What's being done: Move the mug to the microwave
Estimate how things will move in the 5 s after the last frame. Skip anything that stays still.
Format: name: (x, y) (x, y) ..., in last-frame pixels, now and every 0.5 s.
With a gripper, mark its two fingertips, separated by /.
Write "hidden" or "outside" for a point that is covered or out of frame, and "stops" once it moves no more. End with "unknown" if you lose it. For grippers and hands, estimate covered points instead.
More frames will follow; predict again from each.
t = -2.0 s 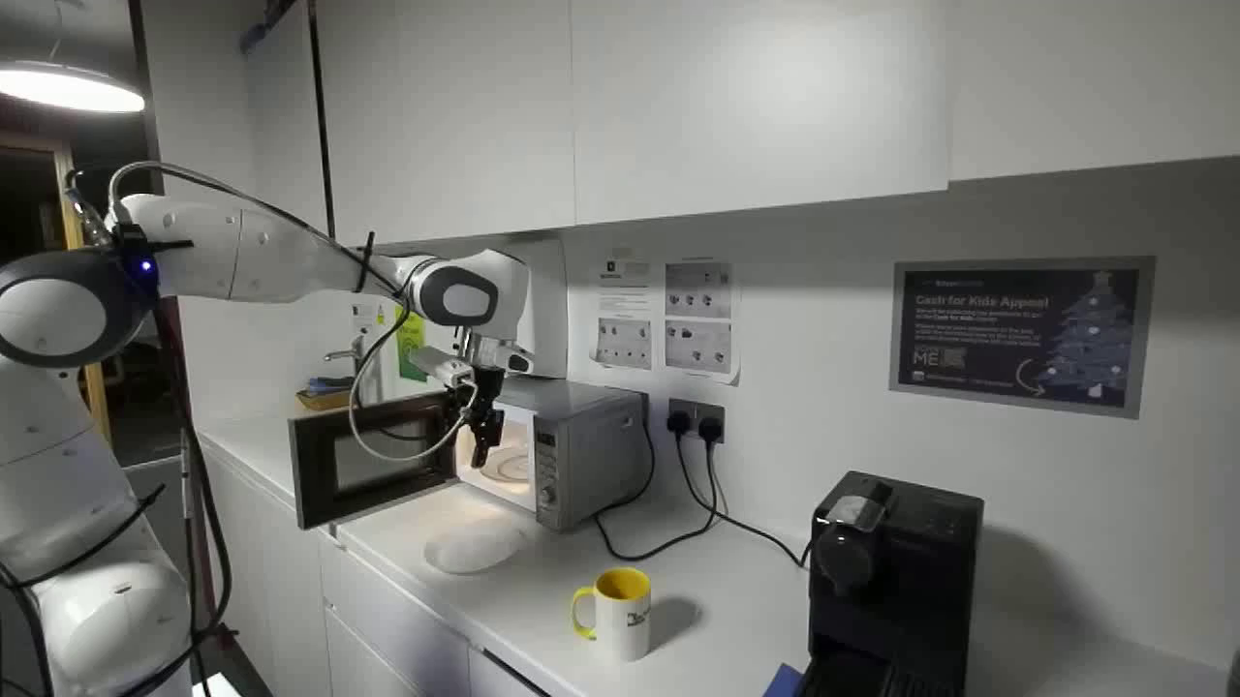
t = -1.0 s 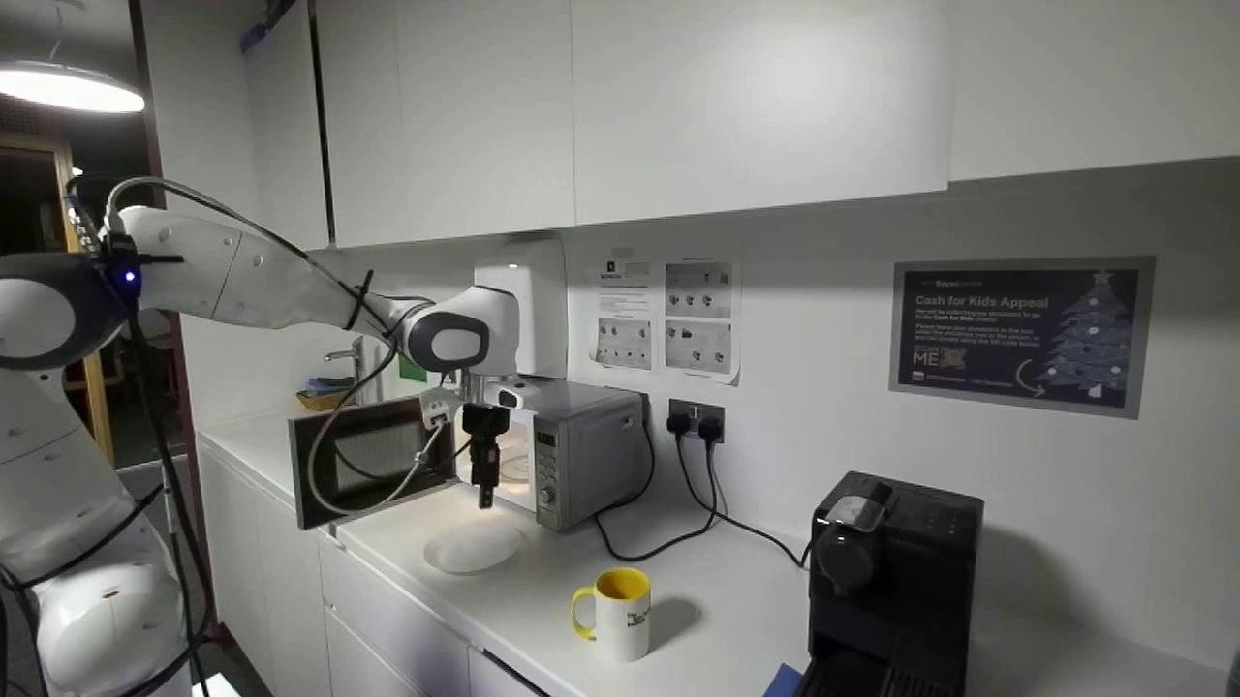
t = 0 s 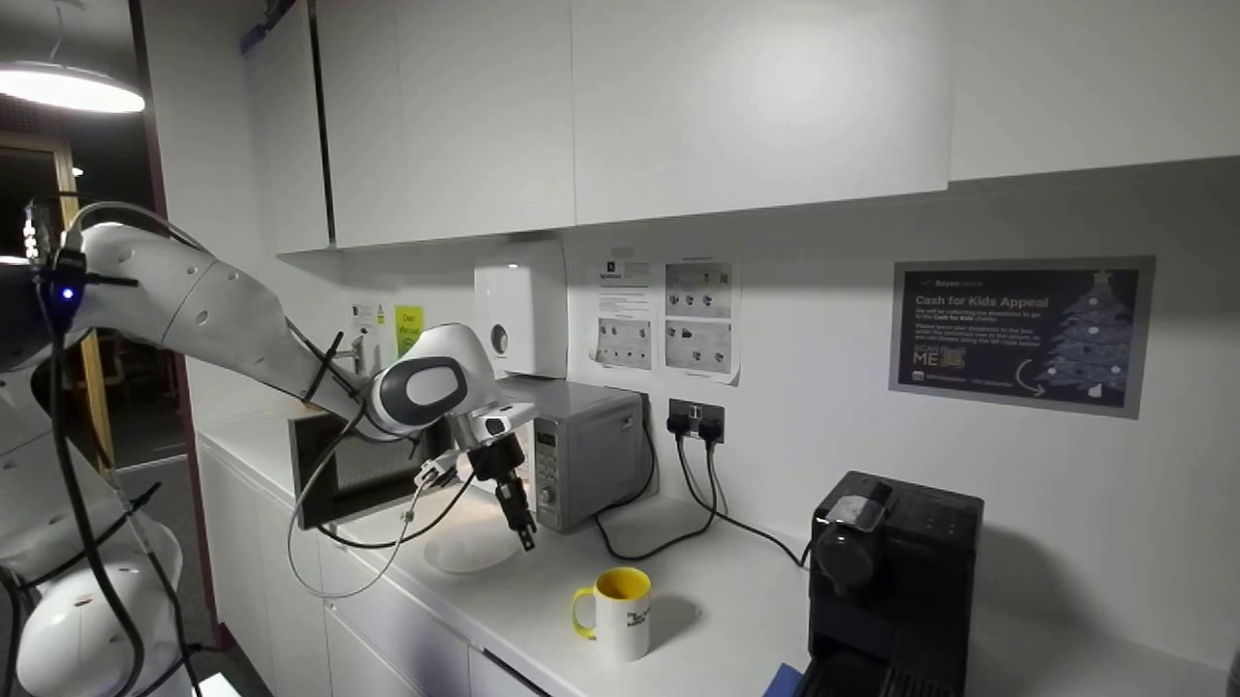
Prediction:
white and yellow mug: (618, 614) (618, 614) (618, 614) (618, 614) (618, 614) (618, 614) (618, 614) (618, 614) (624, 610) (626, 610) (607, 590)
gripper: (534, 551)/(533, 535) (533, 550)/(533, 533) (526, 577)/(543, 556) (543, 614)/(561, 586) (561, 629)/(575, 596) (579, 625)/(587, 590) (580, 622)/(583, 587) (591, 610)/(593, 576) (596, 604)/(597, 589) (597, 601)/(598, 594) (590, 589)/(590, 583)

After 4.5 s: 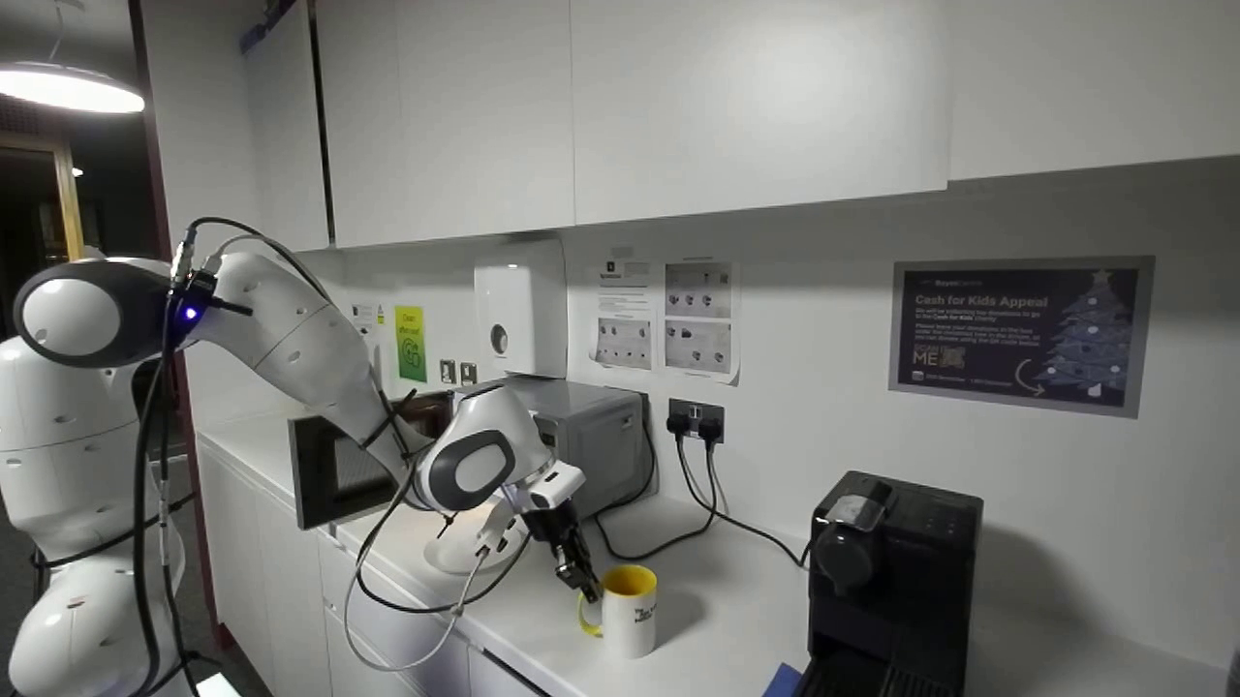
white and yellow mug: (626, 610) (606, 588) (584, 565) (544, 532) (504, 501) (468, 489) (466, 485) (470, 495) stops
gripper: (597, 601)/(598, 594) (589, 587)/(589, 581) (560, 558)/(559, 553) (522, 526)/(520, 522) (485, 500)/(482, 496) (451, 487)/(447, 484) (450, 486)/(447, 484) (455, 494)/(451, 491) stops

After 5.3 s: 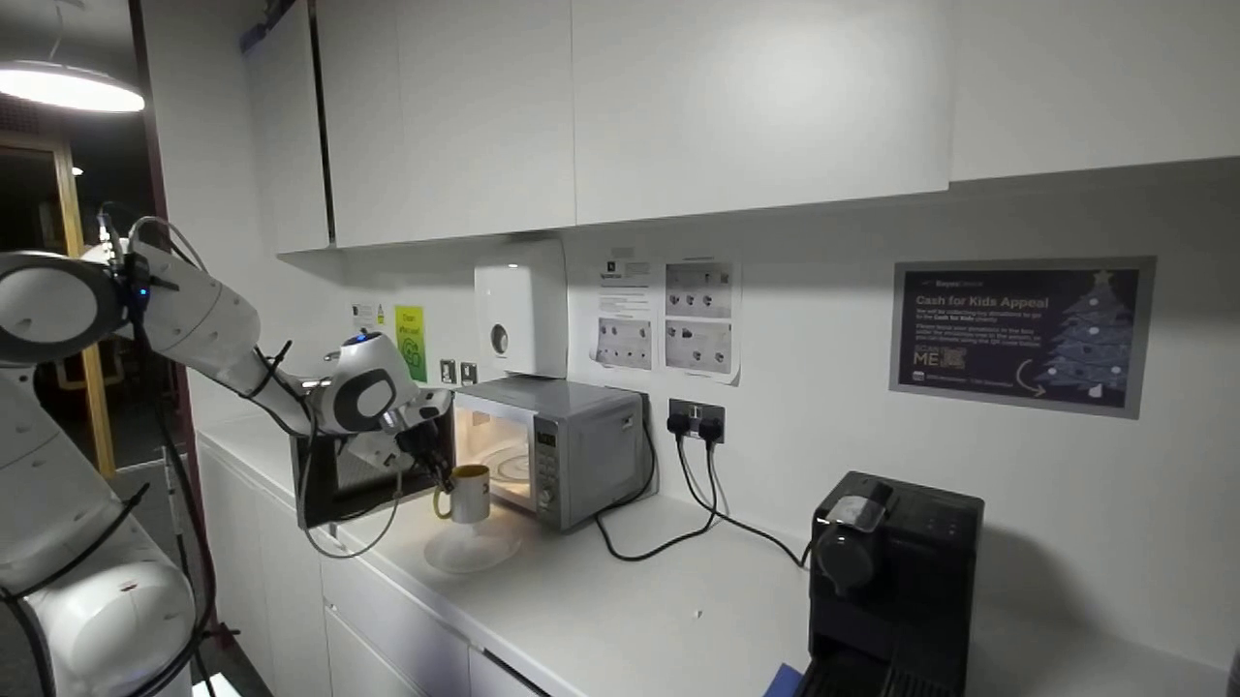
white and yellow mug: (467, 494) (476, 496) (483, 483) (490, 469) (492, 465) (496, 458) (500, 453) (503, 452) stops
gripper: (451, 491)/(447, 489) (460, 491)/(456, 489) (469, 480)/(464, 478) (475, 468)/(471, 466) (478, 464)/(474, 462) (482, 457)/(477, 455) (486, 454)/(482, 452) (491, 453)/(486, 452) (495, 451)/(490, 450) stops

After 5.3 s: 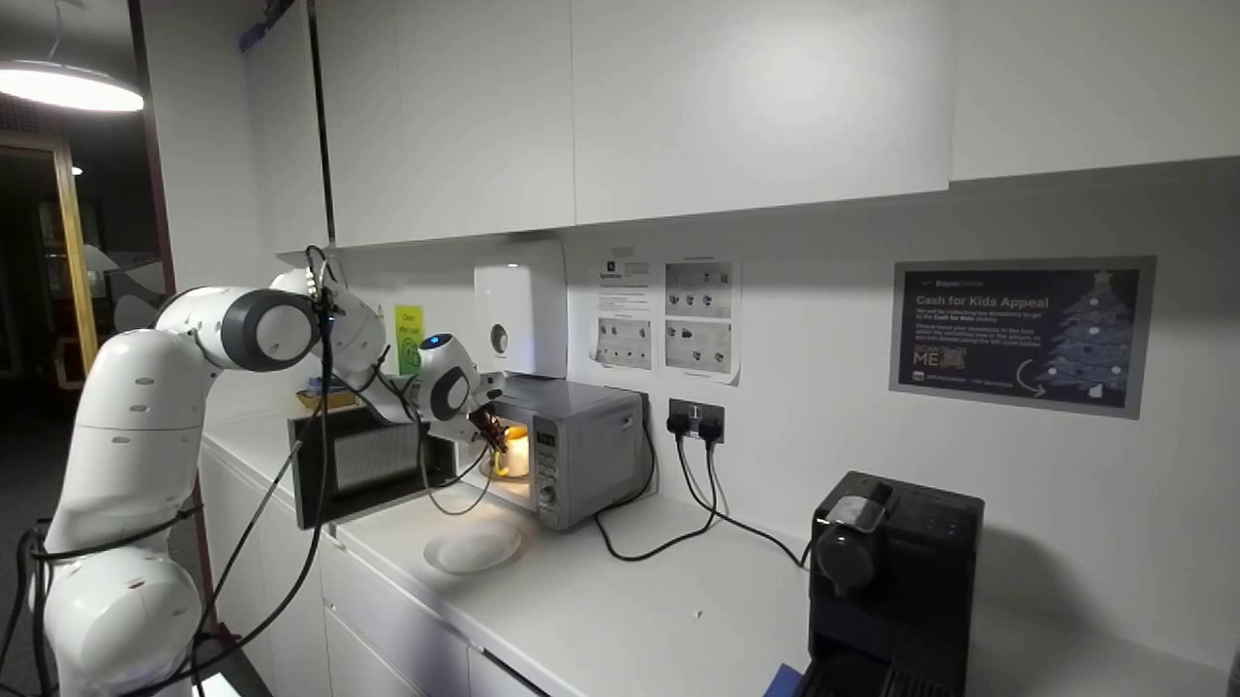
gripper: (505, 452)/(500, 451) (508, 452)/(503, 451) (510, 449)/(499, 446) (514, 448)/(489, 441) (511, 448)/(485, 441) (501, 457)/(475, 450) (491, 460)/(472, 454) (492, 463)/(488, 462) (499, 474)/(499, 474) stops

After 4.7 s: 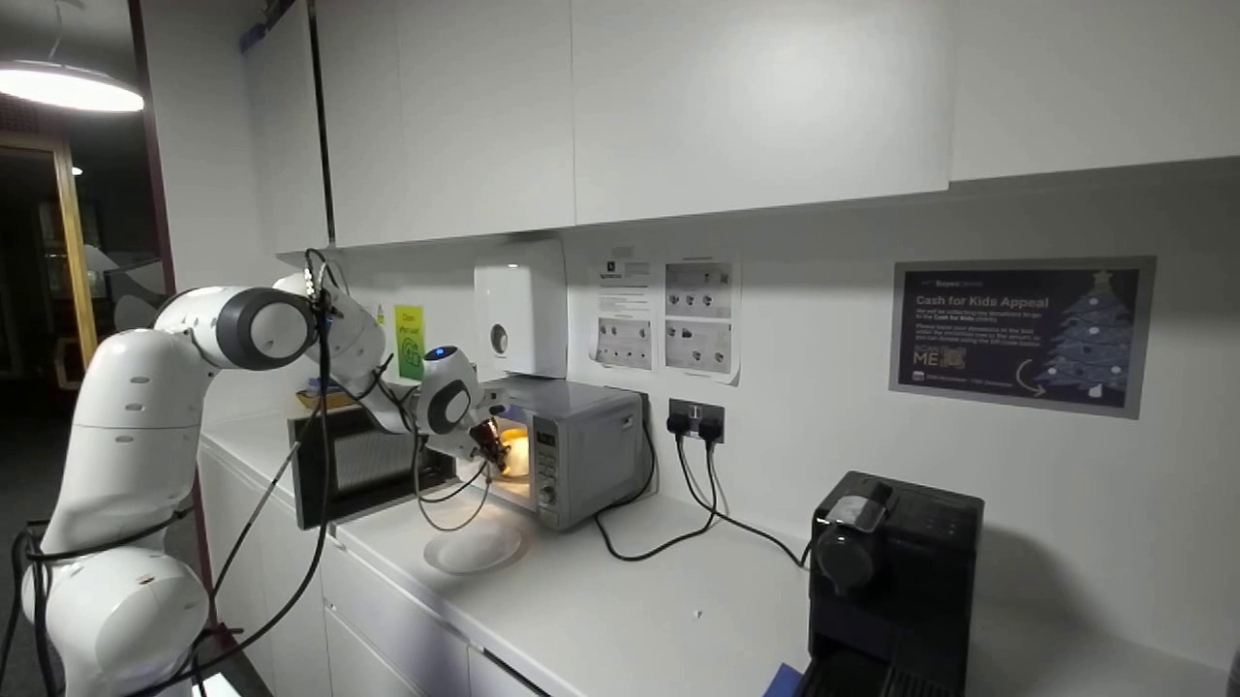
gripper: (503, 471)/(503, 470) (498, 472)/(498, 472) (496, 471)/(496, 471) (483, 474)/(483, 474) (487, 469)/(487, 469) (491, 468)/(491, 468) (502, 466)/(502, 466) (505, 465)/(504, 465) (502, 466)/(501, 466) (474, 463)/(473, 463) (429, 465)/(429, 465)

